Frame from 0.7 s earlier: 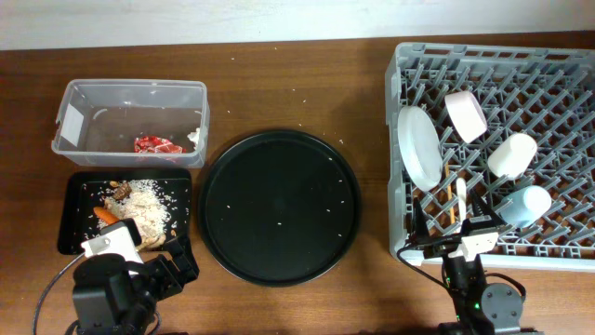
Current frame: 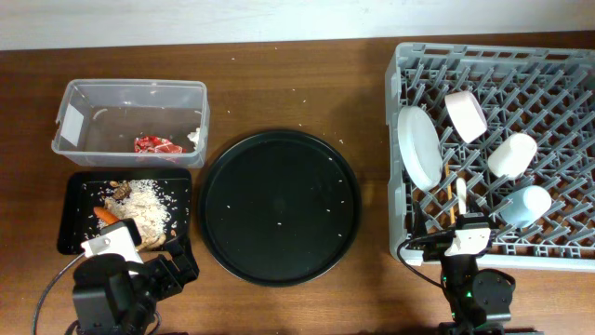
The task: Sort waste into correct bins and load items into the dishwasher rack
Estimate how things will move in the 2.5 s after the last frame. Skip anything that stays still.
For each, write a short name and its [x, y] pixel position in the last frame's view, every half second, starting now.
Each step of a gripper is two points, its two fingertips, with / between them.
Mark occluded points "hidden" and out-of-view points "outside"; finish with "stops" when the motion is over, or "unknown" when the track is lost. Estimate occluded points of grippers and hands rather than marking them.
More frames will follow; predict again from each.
robot's left gripper: [139, 258]/[186, 237] [131, 254]/[181, 238] [155, 213]/[205, 212] stops

